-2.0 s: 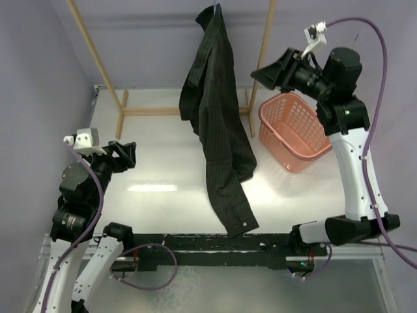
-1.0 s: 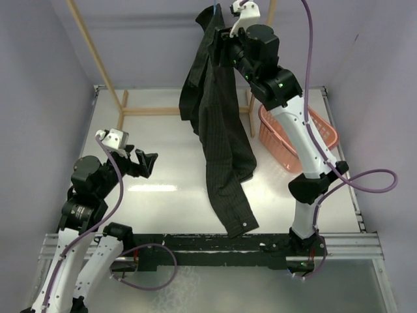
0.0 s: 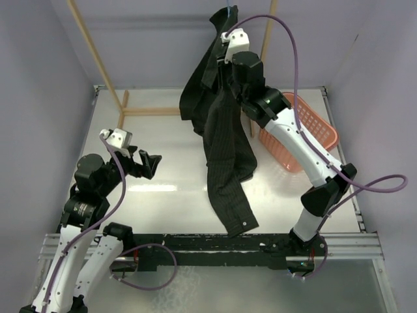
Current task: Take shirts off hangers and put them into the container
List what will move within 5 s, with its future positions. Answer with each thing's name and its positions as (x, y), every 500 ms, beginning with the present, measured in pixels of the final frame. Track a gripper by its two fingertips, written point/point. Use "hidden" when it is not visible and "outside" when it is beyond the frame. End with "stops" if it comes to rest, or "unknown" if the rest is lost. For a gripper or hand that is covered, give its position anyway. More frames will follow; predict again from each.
dark pinstriped shirt: (221, 122) (226, 117) (227, 114) (226, 120) (219, 124) (221, 143) (220, 151) (219, 151) stops
blue wire hanger: (225, 44) (251, 35) (228, 34) (217, 49) (210, 56) (210, 87) (206, 107) (203, 106) (202, 106) (200, 103) (201, 102)
wooden clothes rack: (177, 65) (179, 65) (179, 65) (176, 71) (178, 71) (176, 76) stops
robot's left gripper: (138, 146)/(160, 155) (137, 147)/(159, 156) (137, 147)/(159, 156) (134, 146)/(157, 154) (137, 131)/(159, 140) (135, 121)/(159, 130) (142, 103)/(162, 113) (137, 101)/(157, 116) (156, 99)/(169, 110) (169, 104)/(169, 104) (151, 103)/(151, 103)
robot's right gripper: (223, 69)/(232, 67) (240, 51)/(249, 48) (229, 53)/(236, 48) (229, 79)/(234, 71) (230, 85)/(234, 76) (233, 117)/(236, 108) (241, 146)/(242, 135) (235, 139)/(236, 129) (237, 142)/(237, 132) (233, 139)/(232, 129) (234, 119)/(239, 113)

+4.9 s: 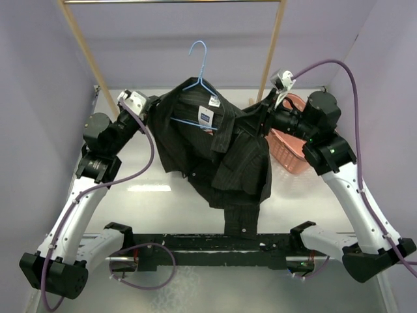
dark pinstriped shirt: (216, 147) (220, 156) (222, 160) (221, 159) (220, 158) (218, 155) (216, 152) (217, 142) (213, 140) stops
blue wire hanger: (199, 100) (209, 112) (207, 119) (201, 121) (201, 119) (195, 110) (194, 105) (202, 84) (200, 82) (197, 82) (194, 90)
robot's left gripper: (152, 103)/(152, 103) (146, 100)/(161, 112) (157, 97)/(173, 116) (174, 103)/(184, 120) (192, 104)/(192, 104) (174, 97)/(174, 97) (173, 93)/(173, 93) (178, 75)/(178, 75) (174, 73)/(175, 73) (167, 73)/(168, 73) (164, 76)/(165, 77)
robot's right gripper: (234, 118)/(239, 112) (234, 128)/(239, 121) (239, 143)/(241, 133) (237, 144)/(238, 134) (235, 138)/(237, 128) (238, 132)/(248, 119) (254, 123)/(266, 113) (224, 116)/(236, 108) (237, 112)/(252, 105) (235, 118)/(250, 111) (235, 113)/(235, 113)

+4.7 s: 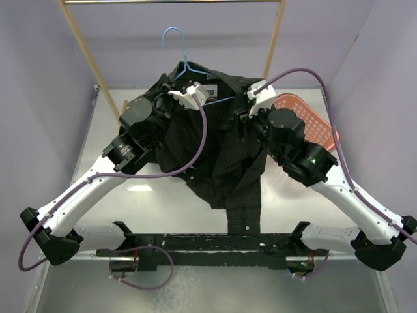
dark pinstriped shirt: (210, 139) (210, 144) (211, 149) (211, 153) (209, 164) (208, 173) stops
blue wire hanger: (195, 82) (194, 97) (192, 112) (193, 113) (193, 126) (196, 136) (204, 141) (208, 141) (210, 138) (211, 133) (225, 106)
robot's left gripper: (166, 74)/(167, 75) (161, 83)/(162, 83) (166, 104)/(166, 104) (161, 100)/(162, 100) (162, 115)/(162, 115) (183, 119)/(184, 120) (184, 122)/(184, 123) (185, 123)/(185, 123) (182, 119)/(187, 126) (170, 109)/(190, 135) (160, 120)/(182, 141)
robot's right gripper: (230, 119)/(244, 112) (249, 111)/(249, 111) (279, 90)/(279, 90) (279, 106)/(297, 99) (291, 113)/(306, 107) (267, 124)/(277, 117) (236, 147)/(243, 138) (227, 147)/(228, 145) (224, 146)/(224, 146) (224, 135)/(224, 135) (266, 120)/(266, 120)

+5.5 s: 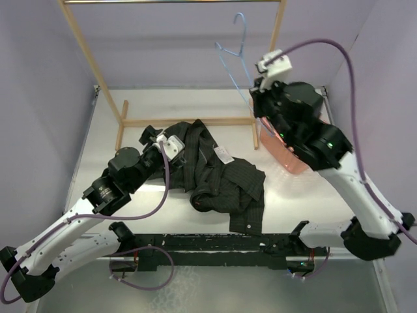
dark pinstriped shirt: (208, 173) (208, 173) (208, 173) (208, 173) (208, 173) (208, 173) (208, 173) (208, 175) (215, 175) (218, 178) (214, 182)
blue wire hanger: (242, 72) (234, 44) (231, 35) (225, 41) (222, 45) (221, 46) (221, 47) (222, 47) (220, 47) (222, 47) (224, 47)
robot's left gripper: (163, 130)/(183, 149) (167, 137)/(167, 137) (162, 133)/(173, 142) (158, 129)/(178, 145) (148, 127)/(172, 139) (139, 138)/(164, 138) (151, 158)/(172, 153) (170, 165)/(186, 163) (191, 172)/(205, 176) (216, 185)/(226, 194) (226, 193)/(235, 204)
robot's right gripper: (252, 87)/(252, 87) (243, 56)/(243, 56) (240, 37)/(240, 37) (230, 65)/(250, 58) (257, 116)/(276, 109) (251, 176)/(262, 176) (239, 190)/(257, 191) (227, 187)/(241, 190) (213, 173)/(227, 176) (206, 167)/(220, 169) (201, 174)/(214, 173)

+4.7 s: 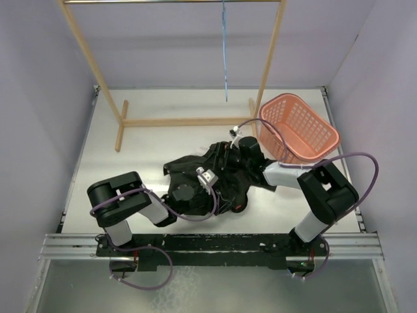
dark pinstriped shirt: (216, 180) (213, 182) (224, 177) (248, 145) (282, 102) (324, 54) (335, 71) (294, 114) (284, 130) (283, 135) (283, 135)
robot's left gripper: (223, 191)/(232, 202) (224, 194)/(233, 205) (221, 182)/(231, 199) (182, 159)/(193, 183) (171, 150)/(183, 167) (158, 149)/(170, 161) (170, 152)/(181, 164) (173, 156)/(184, 168) (174, 160)/(185, 173) (174, 162)/(184, 174) (172, 160)/(185, 177)
robot's right gripper: (203, 166)/(217, 167) (209, 177)/(211, 177) (221, 172)/(221, 172) (255, 119)/(255, 119) (307, 62)/(307, 62) outside (383, 21)/(383, 21) (311, 77)/(311, 77) (296, 119)/(296, 119) (288, 140)/(288, 140) (291, 125)/(301, 129)

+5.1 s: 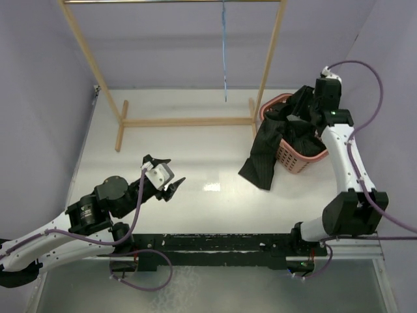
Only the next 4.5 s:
dark pinstriped shirt: (283, 135) (283, 135) (283, 135) (283, 135) (283, 134) (288, 128) (296, 118) (295, 120) stops
robot's right gripper: (297, 111)/(308, 115) (272, 144)/(283, 145) (261, 175)/(273, 176) (257, 170)/(269, 171) (261, 167)/(261, 167) (269, 122)/(269, 122) (328, 91)/(328, 91) (303, 127)/(303, 127) (284, 149)/(285, 149) (293, 117)/(316, 125)

